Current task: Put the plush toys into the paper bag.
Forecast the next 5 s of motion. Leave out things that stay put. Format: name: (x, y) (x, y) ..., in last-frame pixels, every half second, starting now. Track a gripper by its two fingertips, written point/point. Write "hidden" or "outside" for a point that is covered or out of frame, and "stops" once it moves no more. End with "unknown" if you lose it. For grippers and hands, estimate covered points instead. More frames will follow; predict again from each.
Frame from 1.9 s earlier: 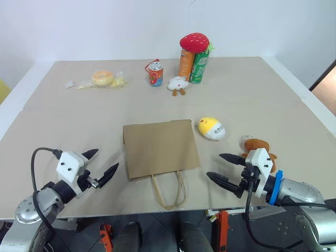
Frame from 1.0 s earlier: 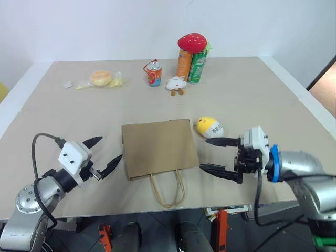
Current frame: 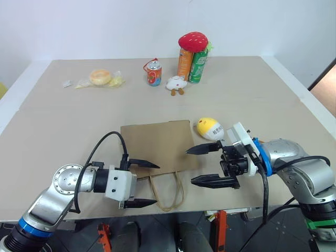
brown paper bag: (160, 149) (160, 149) (160, 149) (160, 149) (158, 149) (156, 137) (157, 126) (161, 121) (160, 130) (161, 133) (162, 129)
left gripper: (160, 167)/(158, 201) (161, 172)/(154, 204) (171, 172)/(164, 204) (165, 166)/(160, 198) (168, 186)/(166, 192) (160, 147)/(160, 150) (158, 113)/(159, 115) (162, 101)/(164, 103) (166, 118)/(168, 120) (162, 118)/(163, 120) (159, 116)/(161, 118)
right gripper: (185, 152)/(191, 181) (186, 149)/(187, 177) (186, 151)/(188, 180) (187, 150)/(188, 178) (187, 150)/(188, 178) (190, 147)/(189, 174) (186, 139)/(183, 164) (174, 125)/(167, 145) (182, 130)/(178, 147) (185, 139)/(184, 147) (183, 142)/(182, 146)

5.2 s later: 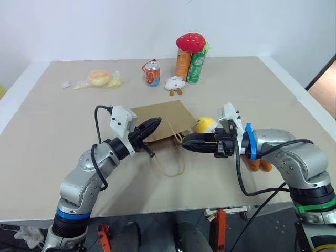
brown paper bag: (162, 127) (160, 126) (159, 125) (158, 123) (159, 122) (157, 122) (153, 121) (152, 122) (152, 120) stops
yellow and white egg plush: (210, 129) (210, 129) (210, 129) (209, 128) (207, 128) (207, 128) (206, 128) (205, 127) (192, 128) (170, 127) (160, 121)
left gripper: (160, 118)/(161, 120) (161, 113)/(163, 115) (162, 108)/(164, 110) (165, 92)/(167, 94) (169, 73)/(171, 75) (165, 73)/(167, 75) (151, 91)/(153, 93) (152, 94)/(154, 96) (148, 88)/(150, 90) (148, 78)/(150, 80) (150, 79)/(152, 81)
right gripper: (182, 140)/(181, 145) (174, 133)/(173, 141) (159, 130)/(159, 133) (160, 133)/(159, 135) (163, 136)/(162, 138) (166, 136)/(164, 141) (183, 126)/(174, 143) (210, 120)/(199, 132) (194, 123)/(188, 131) (171, 122)/(166, 131) (161, 117)/(155, 125)

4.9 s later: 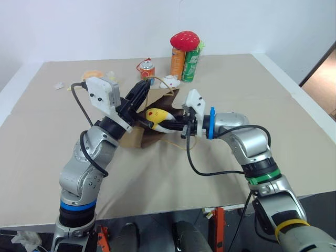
brown paper bag: (152, 119) (149, 119) (151, 118) (152, 119) (153, 121) (152, 120) (151, 122) (153, 122) (152, 122) (155, 115) (167, 127)
yellow and white egg plush: (161, 120) (153, 122) (148, 119) (148, 120) (149, 121) (148, 120) (148, 122) (149, 123) (149, 123) (153, 122) hidden
brown bear plush: hidden (252, 153) (252, 153) (249, 148) (247, 142) (179, 125) (163, 120) (162, 122) (161, 121) (164, 113) (165, 123)
left gripper: (149, 79)/(151, 80) (154, 82)/(156, 84) (151, 84)/(153, 86) (155, 87)/(157, 89) (159, 90)/(161, 92) (156, 82)/(159, 84) (159, 83)/(161, 85) (156, 81)/(159, 83) (157, 81)/(159, 83) (156, 81)/(158, 83) (149, 74)/(151, 76)
right gripper: (162, 118)/(158, 124) (157, 112)/(146, 129) (199, 111)/(191, 130) (220, 121)/(214, 134) (242, 132)/(237, 138) (175, 113)/(170, 120) (156, 109)/(152, 115) (197, 111)/(184, 128) (194, 139)/(188, 144) (194, 121)/(193, 123) (200, 91)/(200, 94)

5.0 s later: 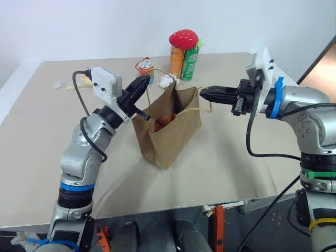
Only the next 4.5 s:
brown paper bag: (167, 127) (171, 124) (171, 124) (170, 123) (171, 123) (172, 122) (172, 122) (173, 122) (174, 123) (171, 139)
brown bear plush: (165, 123) (167, 118) (168, 119) (167, 118) (167, 118) (169, 118) (169, 118) (170, 118) hidden hidden
left gripper: (149, 74)/(151, 76) (155, 78)/(158, 80) (149, 82)/(166, 99) (150, 109)/(165, 131) (155, 120)/(171, 142) (158, 120)/(175, 140) (160, 115)/(176, 131) (161, 119)/(172, 129) (162, 122)/(165, 123) (153, 132)/(154, 134)
right gripper: (200, 91)/(200, 94) (197, 91)/(195, 96) (228, 72)/(218, 85) (220, 115)/(218, 120) (188, 136)/(187, 138) (169, 137)/(169, 139) (168, 136)/(168, 139) (170, 136)/(169, 139) (179, 131)/(177, 140) (227, 75)/(228, 98)

